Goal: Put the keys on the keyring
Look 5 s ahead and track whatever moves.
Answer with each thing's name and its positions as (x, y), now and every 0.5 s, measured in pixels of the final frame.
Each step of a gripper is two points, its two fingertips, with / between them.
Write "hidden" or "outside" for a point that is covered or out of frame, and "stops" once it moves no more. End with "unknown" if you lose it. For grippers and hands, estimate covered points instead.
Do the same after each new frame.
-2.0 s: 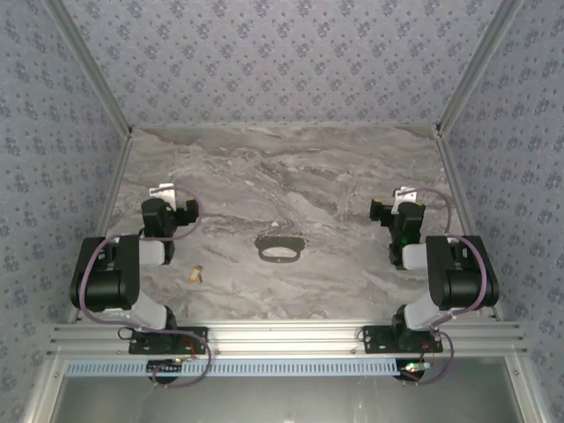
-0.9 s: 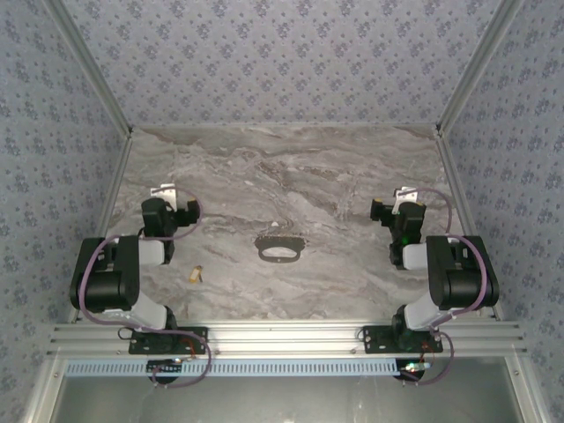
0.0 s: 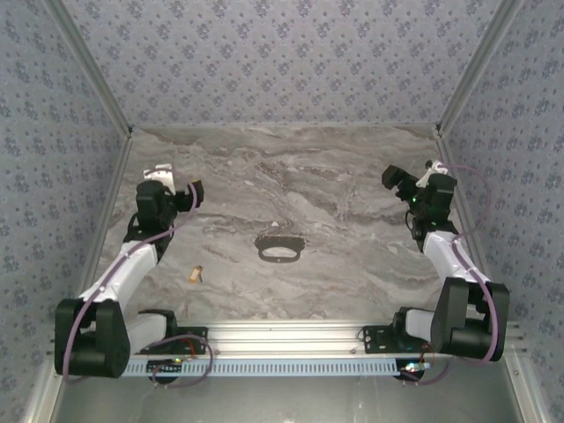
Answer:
metal keyring holder plate: (280, 248) (280, 248) (280, 248) (280, 248) (279, 247) (278, 247) (278, 247) (278, 247) (277, 246) (279, 240) (283, 235)
robot's left gripper: (164, 185)/(194, 182) (179, 202)/(207, 192) (198, 212)/(225, 202) (199, 212)/(226, 202) (198, 211)/(226, 202) (197, 212)/(224, 203) (197, 214)/(224, 204) (197, 214)/(224, 204) (197, 214)/(224, 204) (197, 214)/(224, 204) (203, 208)/(230, 198)
robot's right gripper: (390, 168)/(413, 181) (326, 214)/(345, 215) (313, 249)/(327, 247) (308, 246)/(320, 244) (299, 242)/(309, 240) (297, 242)/(308, 239) (299, 246)/(307, 242) (300, 246)/(308, 242) (298, 242)/(303, 239) (303, 238)/(304, 238) (306, 220)/(307, 220)

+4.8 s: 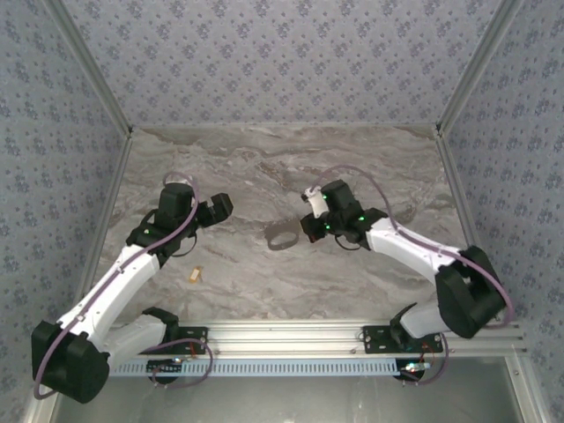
metal keyring holder plate: (283, 234) (284, 237) (285, 241) (285, 247) stops
robot's left gripper: (199, 212)/(226, 201) (218, 206)/(242, 199) (231, 201)/(253, 198) (229, 202)/(252, 199) (228, 205)/(251, 202) (226, 208)/(250, 205) stops
robot's right gripper: (302, 224)/(303, 224) (304, 217)/(304, 217) (305, 219)/(305, 219) (310, 247)/(310, 247) (309, 250)/(319, 248) (315, 255)/(323, 254) (311, 256)/(317, 257) (307, 252)/(314, 253) stops

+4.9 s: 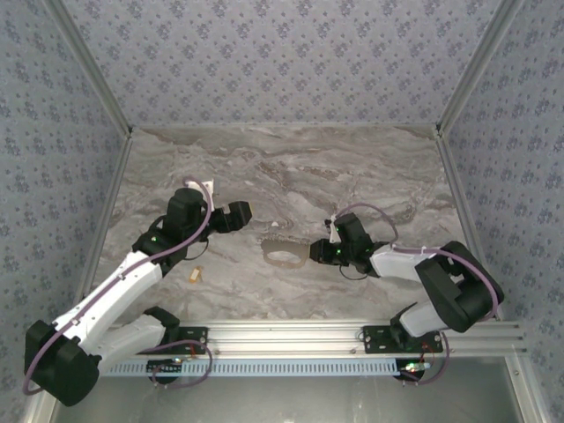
metal keyring holder plate: (285, 252) (290, 239) (294, 227) (303, 214) (306, 206) (295, 205) (304, 208) (303, 208) (300, 207) (299, 207) (283, 208)
robot's left gripper: (224, 210)/(248, 207) (223, 210)/(248, 206) (222, 198)/(247, 195) (256, 182)/(267, 186) (285, 186)/(291, 190) (290, 176)/(296, 179) (296, 176)/(300, 180) (297, 180)/(301, 183) (300, 179)/(300, 179) (291, 183)/(291, 183) (274, 186)/(274, 186)
robot's right gripper: (310, 252)/(314, 253) (312, 252)/(313, 252) (320, 211)/(321, 211) (313, 193)/(313, 192) (308, 179)/(308, 179) (303, 182)/(303, 182) (303, 182)/(303, 182) (302, 180)/(302, 180) (302, 179)/(302, 178) (343, 168)/(343, 168) (329, 201)/(334, 200)

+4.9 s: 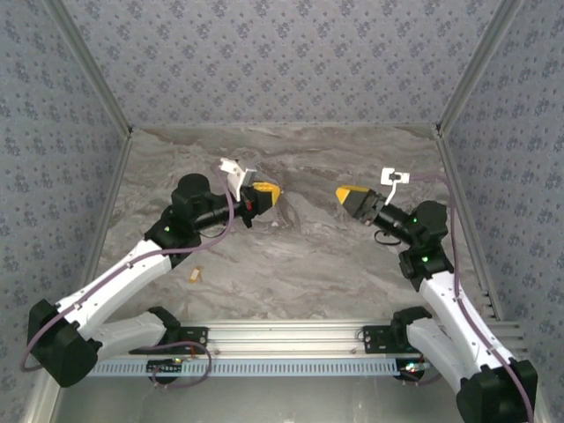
metal keyring holder plate: (289, 211) (258, 194) (227, 177) (203, 163) (201, 162) (199, 160) (196, 161) (203, 160) (213, 167) (251, 192) (263, 220)
key with yellow tag: (196, 274) (196, 274) (196, 274) (196, 274) (196, 274) (196, 274) (196, 275) (211, 270) (243, 265) (293, 268) (315, 261)
robot's left gripper: (278, 190)/(278, 190) (247, 165)/(247, 165) (213, 150)/(213, 150) (184, 142)/(184, 142) (181, 139)/(181, 139) (180, 138)/(180, 138) (181, 137)/(181, 137) (182, 137)/(182, 137) (190, 141)/(190, 141) (243, 175)/(243, 175) (260, 200)/(260, 200)
robot's right gripper: (338, 190)/(341, 188) (293, 246)/(303, 245) (247, 271)/(260, 265) (213, 279)/(221, 266) (204, 279)/(210, 265) (199, 276)/(203, 263) (198, 269)/(199, 267) (208, 271)/(208, 271) (251, 266)/(252, 266) (304, 268)/(305, 268) (324, 259)/(324, 259)

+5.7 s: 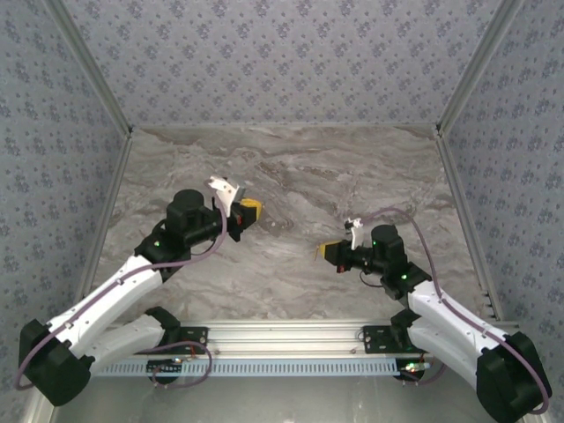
metal keyring holder plate: (268, 223) (277, 230) (278, 241) (297, 242) (293, 237) stops
key with yellow tag: (317, 251) (321, 241) (319, 229) (300, 228) (298, 229) (298, 229) (297, 228) (301, 226) (304, 226) (299, 228) (299, 226)
robot's left gripper: (260, 205)/(260, 205) (266, 214)/(266, 214) (275, 220)/(275, 220) (287, 223)/(287, 223) (288, 221)/(288, 221) stops
robot's right gripper: (320, 247)/(321, 247) (324, 239)/(324, 239) (323, 226)/(323, 226) (304, 226)/(304, 225) (300, 227)/(301, 226) (297, 228)/(297, 227) (296, 227)/(297, 226) (307, 222)/(308, 222) (307, 222)/(308, 222) (297, 225)/(298, 224) (297, 223)/(297, 222)

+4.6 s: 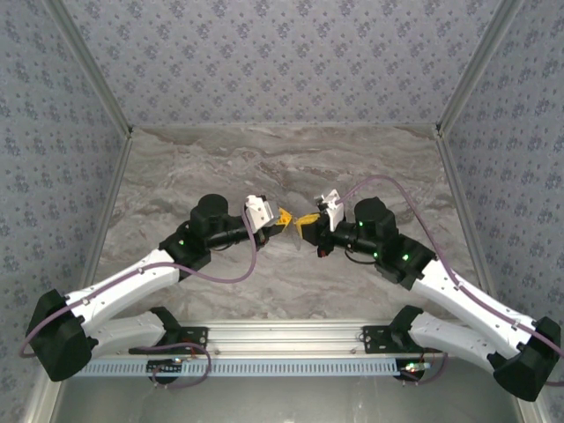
metal keyring holder plate: (295, 235) (292, 235) (291, 235) (290, 237) (288, 239) (287, 236) (285, 232) (293, 230) (295, 224) (289, 216) (293, 216)
key with yellow tag: (298, 228) (299, 226) (299, 226) (297, 226) (295, 226) (295, 225) (296, 222) (297, 217) (297, 213) (296, 207) (299, 206)
robot's left gripper: (290, 217)/(290, 217) (289, 217)/(289, 217) (289, 217)/(289, 217) (288, 218)/(288, 218) (288, 217)/(288, 217) (289, 216)/(289, 216) (290, 211)/(290, 211) (293, 208)/(293, 208) (294, 203)/(294, 203) (289, 192)/(289, 192) (293, 194)/(293, 194)
robot's right gripper: (297, 224)/(297, 224) (298, 222)/(298, 221) (298, 221)/(298, 221) (298, 223)/(298, 222) (295, 221)/(295, 220) (301, 216)/(301, 216) (298, 218)/(299, 218) (298, 223)/(302, 218) (317, 207)/(324, 203) (317, 188)/(323, 182) (302, 192)/(305, 186)

